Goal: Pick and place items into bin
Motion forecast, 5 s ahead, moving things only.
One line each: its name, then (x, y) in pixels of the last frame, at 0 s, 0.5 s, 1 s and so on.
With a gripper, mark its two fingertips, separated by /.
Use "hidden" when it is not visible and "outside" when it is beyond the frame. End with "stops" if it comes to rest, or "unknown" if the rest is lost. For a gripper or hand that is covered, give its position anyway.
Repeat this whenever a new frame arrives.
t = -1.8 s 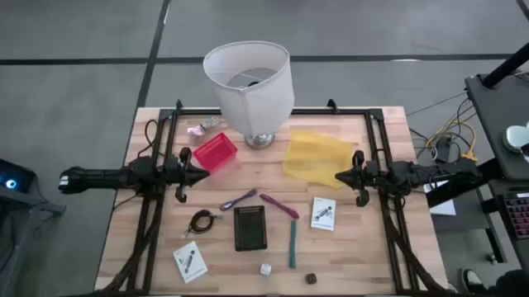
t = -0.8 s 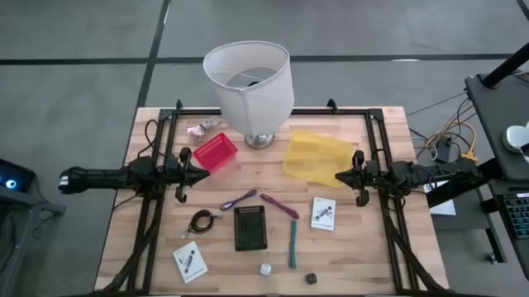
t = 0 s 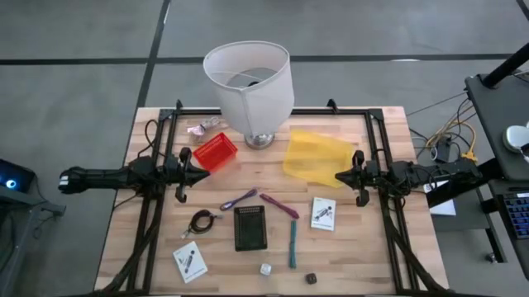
robot's left gripper: (211, 175)/(211, 175) (211, 175)/(211, 175) (211, 175)/(211, 175) (211, 175)/(211, 175) (211, 175)/(211, 175) (207, 170)/(207, 170) (189, 148)/(188, 151) (188, 135)/(186, 143) (190, 136)/(188, 143) (192, 138)/(190, 145) (193, 139)/(191, 146)
robot's right gripper: (334, 176)/(334, 176) (334, 176)/(334, 176) (334, 176)/(334, 176) (334, 176)/(334, 176) (334, 176)/(334, 176) (345, 161)/(345, 161) (350, 150)/(349, 149) (343, 151)/(343, 147) (325, 162)/(326, 162) (315, 201)/(320, 203) (327, 214)/(334, 215)

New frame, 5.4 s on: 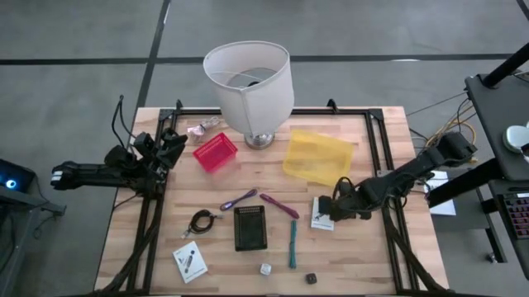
white product box: (323, 214) (323, 214) (322, 214) (322, 214) (315, 203) (305, 192) (285, 193) (262, 205) (250, 218) (248, 223) (250, 226)
robot's right gripper: (331, 213)/(337, 214) (329, 215)/(335, 215) (329, 215)/(334, 216) (331, 216)/(332, 216) (323, 214)/(323, 214) (314, 191)/(314, 191) (286, 191)/(286, 191) (263, 209)/(263, 209) (260, 217)/(260, 217) (258, 225)/(258, 225) (259, 225)/(259, 225)

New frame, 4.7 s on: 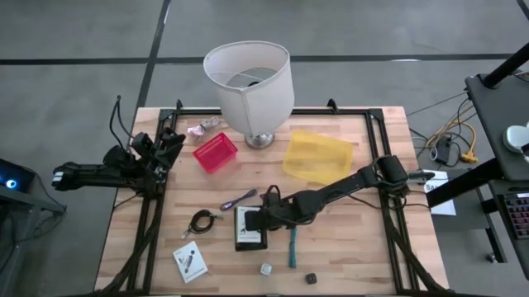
robot's left gripper: (191, 138)/(189, 146) (192, 138)/(190, 146) (192, 139)/(190, 146) (192, 138)/(190, 146) (194, 140)/(193, 148) (210, 158)/(206, 161) (235, 180)/(234, 183) (225, 217)/(227, 220) (204, 254)/(211, 254) (202, 273)/(211, 273) (193, 260)/(203, 260)
robot's right gripper: (258, 225)/(258, 225) (259, 225)/(259, 225) (258, 227)/(261, 227) (255, 217)/(260, 216) (265, 191)/(267, 189) (301, 165)/(302, 162) (317, 164)/(318, 161) (321, 154)/(322, 152) (321, 145)/(322, 143) (320, 139)/(321, 136) (320, 139)/(321, 137)

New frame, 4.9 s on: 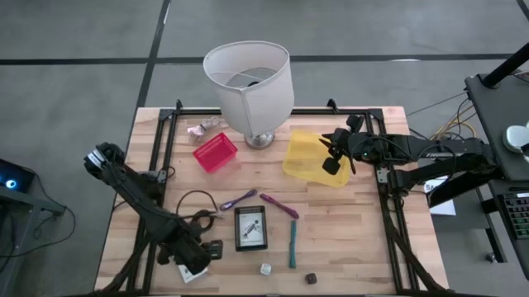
robot's left gripper: (196, 264)/(206, 263) (190, 259)/(200, 258) (182, 267)/(193, 268) (179, 271)/(189, 273) (179, 272)/(189, 274) (169, 269)/(179, 270) (168, 269)/(178, 269) (174, 260)/(184, 260) (176, 250)/(185, 250) (172, 256)/(182, 255) (172, 263)/(182, 262)

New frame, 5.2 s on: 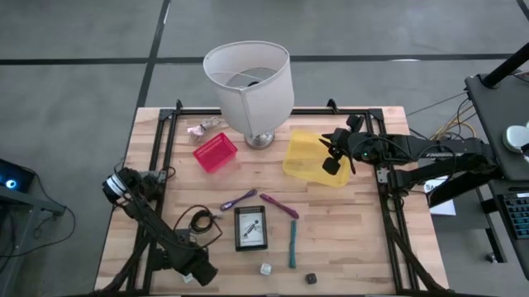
robot's left gripper: (170, 263)/(180, 262) (171, 266)/(181, 265) (171, 266)/(181, 265) (183, 269)/(187, 269) (186, 269)/(186, 269) (184, 261)/(187, 261) (217, 261)/(220, 265) (202, 276)/(199, 282) (185, 267)/(181, 273) (177, 271)/(174, 275) (178, 265)/(174, 269)

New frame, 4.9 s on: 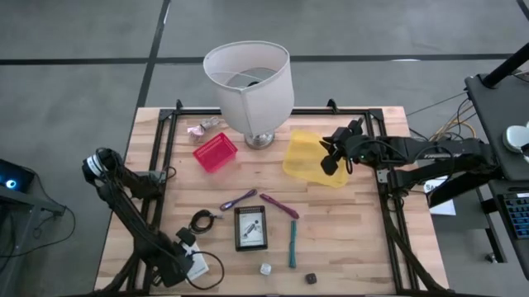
white product box: (191, 264) (192, 263) (196, 261) (207, 252) (226, 239) (241, 229) (250, 224) (249, 225) (248, 229) stops
robot's left gripper: (177, 263)/(174, 268) (180, 267)/(176, 270) (180, 269)/(179, 269) (193, 266)/(193, 266) (227, 244)/(227, 244) (261, 234)/(261, 234) (261, 228)/(261, 228) (259, 226)/(259, 226) (254, 233)/(256, 233) (260, 225)/(266, 226) (267, 212)/(270, 218)

